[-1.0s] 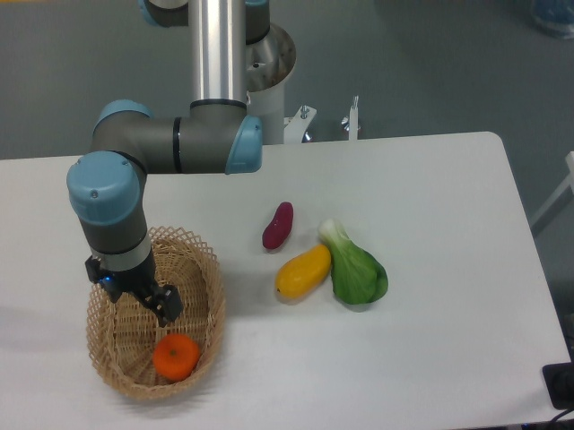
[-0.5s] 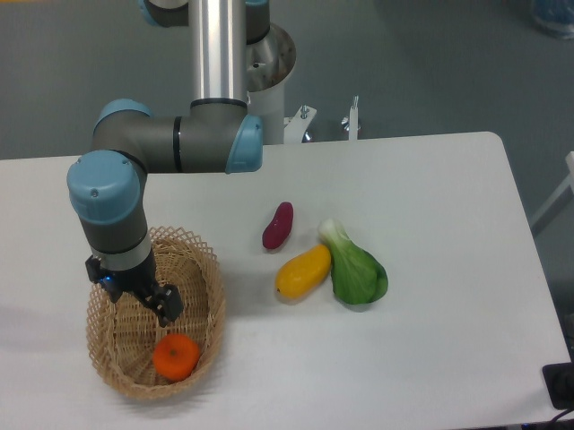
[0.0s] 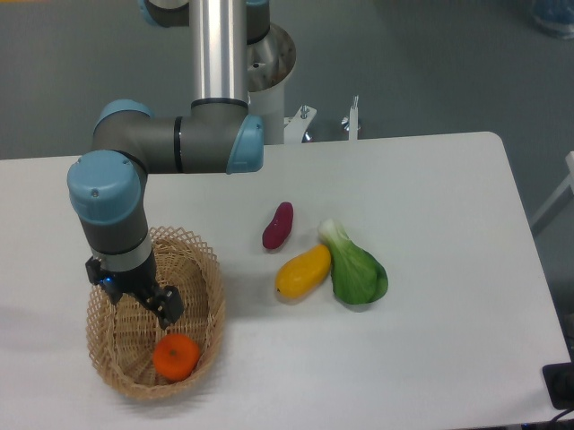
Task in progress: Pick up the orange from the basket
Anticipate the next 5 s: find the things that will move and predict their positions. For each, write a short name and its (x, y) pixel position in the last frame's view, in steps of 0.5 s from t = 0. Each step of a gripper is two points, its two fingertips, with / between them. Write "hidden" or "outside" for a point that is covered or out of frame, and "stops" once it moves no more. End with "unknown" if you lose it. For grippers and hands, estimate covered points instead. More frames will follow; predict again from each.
orange: (176, 357) (176, 357) (176, 357) (176, 357) (175, 358) (175, 359) (174, 360) (172, 360) (189, 348) (245, 319) (283, 299)
gripper: (165, 323)/(119, 301) (165, 329)/(119, 307) (180, 339)/(132, 322) (204, 353)/(156, 340) (203, 353)/(155, 341) (200, 359)/(152, 347) (199, 359)/(154, 348) (189, 359)/(160, 352) (183, 352)/(154, 343) (233, 331)/(203, 318) (319, 298)/(287, 282)

